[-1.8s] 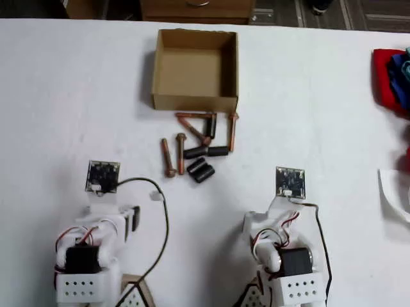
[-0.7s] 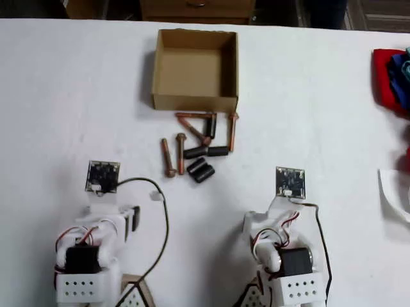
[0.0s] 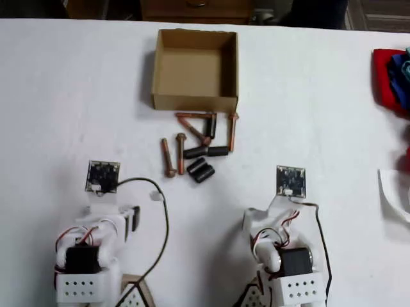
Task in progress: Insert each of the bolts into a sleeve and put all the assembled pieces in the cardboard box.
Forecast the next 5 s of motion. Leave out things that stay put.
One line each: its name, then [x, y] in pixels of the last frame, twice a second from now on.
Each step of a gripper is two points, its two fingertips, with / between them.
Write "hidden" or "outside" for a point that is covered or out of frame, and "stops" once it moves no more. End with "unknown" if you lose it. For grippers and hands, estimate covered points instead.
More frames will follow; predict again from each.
right gripper: [261, 217]/[268, 218] [254, 210]/[259, 208] [251, 199]/[257, 197] [264, 165]/[269, 164] [267, 136]/[274, 135] [241, 138]/[253, 133] [216, 141]/[232, 132] [208, 149]/[224, 137] [210, 155]/[223, 142] [211, 156]/[221, 145] [220, 151]/[228, 141]

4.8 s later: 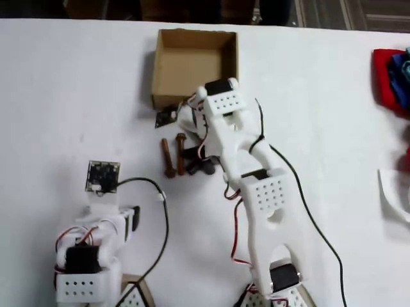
black sleeve: [207, 167] [206, 167] [205, 168] [205, 168] [205, 168] [205, 168] [205, 168] [203, 172] [197, 183] stops
left gripper: [111, 223]/[119, 223] [111, 223]/[119, 223] [111, 223]/[119, 223] [112, 217]/[127, 217] [113, 207]/[140, 208] [86, 159]/[114, 162] [86, 139]/[113, 147] [124, 156]/[140, 177] [152, 141]/[162, 159] [159, 154]/[169, 170] [158, 156]/[167, 167]
right gripper: [212, 156]/[220, 146] [232, 142]/[241, 134] [253, 129]/[262, 121] [272, 149]/[281, 142] [290, 191]/[299, 185] [295, 194]/[305, 189] [295, 194]/[305, 188] [293, 199]/[302, 193] [288, 209]/[298, 204] stops

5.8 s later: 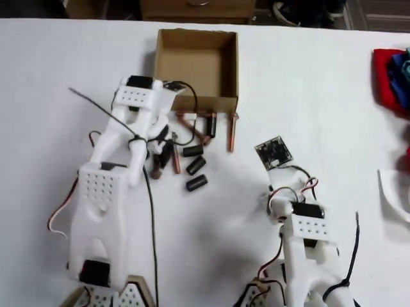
copper-coloured bolt: [160, 161] [137, 152] [115, 144] [110, 142] [111, 145] [111, 146] [111, 145] [114, 146] [120, 148] [126, 150] hidden
left gripper: [157, 157]/[164, 162] [134, 149]/[140, 154] [110, 140]/[116, 146] [87, 129]/[108, 127] [91, 144]/[117, 132] [95, 140]/[124, 127] [93, 146]/[118, 134] [98, 151]/[117, 142] [109, 149]/[123, 144] [120, 146]/[130, 146] [124, 143]/[132, 145]

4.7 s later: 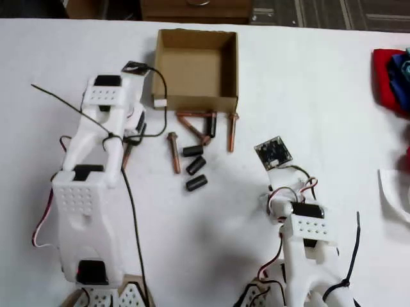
black sleeve: hidden hidden hidden hidden hidden [250, 147] [231, 140] [230, 140] [231, 141] [234, 139] [234, 139]
copper-coloured bolt: [128, 151] hidden hidden hidden [133, 108] [140, 68] [177, 71] [218, 82] [239, 92] [238, 94] [240, 98]
left gripper: [124, 145]/[133, 147] [124, 142]/[132, 144] [123, 139]/[132, 141] [124, 131]/[133, 133] [130, 103]/[139, 105] [135, 68]/[145, 68] [172, 71]/[182, 72] [214, 79]/[224, 82] [235, 90]/[245, 93] [235, 91]/[244, 94] [235, 97]/[245, 100]
right gripper: [283, 208]/[292, 202] [280, 208]/[289, 202] [277, 207]/[287, 202] [274, 205]/[284, 200] [267, 188]/[277, 183] [243, 147]/[256, 142] [222, 141]/[238, 135] [220, 142]/[238, 134] [221, 142]/[241, 135] [226, 139]/[243, 133] [226, 138]/[242, 132]

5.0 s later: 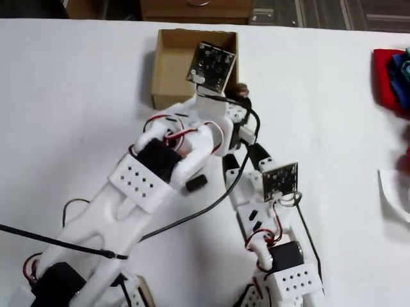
black sleeve: [234, 139] [233, 140] [234, 139] [236, 144] hidden hidden hidden hidden hidden hidden [228, 84]
copper-coloured bolt: [240, 98] [234, 126] [236, 134] [237, 139] [231, 97] [223, 62] [219, 59] [221, 67] hidden hidden hidden
left gripper: [235, 97]/[245, 100] [229, 120]/[240, 123] [209, 120]/[231, 127] [122, 126]/[150, 134] [90, 165]/[115, 172] [94, 180]/[117, 187] stops
right gripper: [226, 138]/[242, 132] [225, 139]/[241, 134] [228, 138]/[242, 133] [229, 141]/[242, 138] [225, 101]/[237, 98] [218, 67]/[230, 64] [215, 65]/[227, 63] [217, 72]/[230, 70] [217, 74]/[234, 72] [220, 71]/[238, 68] [227, 67]/[246, 65]

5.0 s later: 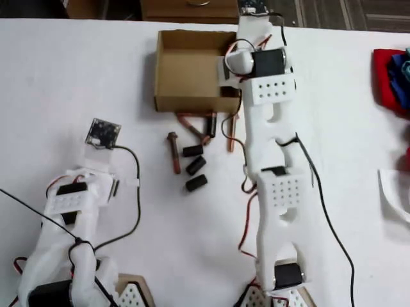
right gripper: [227, 67]/[246, 65] [199, 134]/[217, 127] [188, 152]/[204, 141] [188, 155]/[203, 142] [189, 153]/[205, 140] [189, 153]/[206, 140] [187, 158]/[203, 144] [196, 152]/[206, 140] [197, 144]/[207, 133] [198, 135]/[207, 126] [210, 123]/[220, 116]

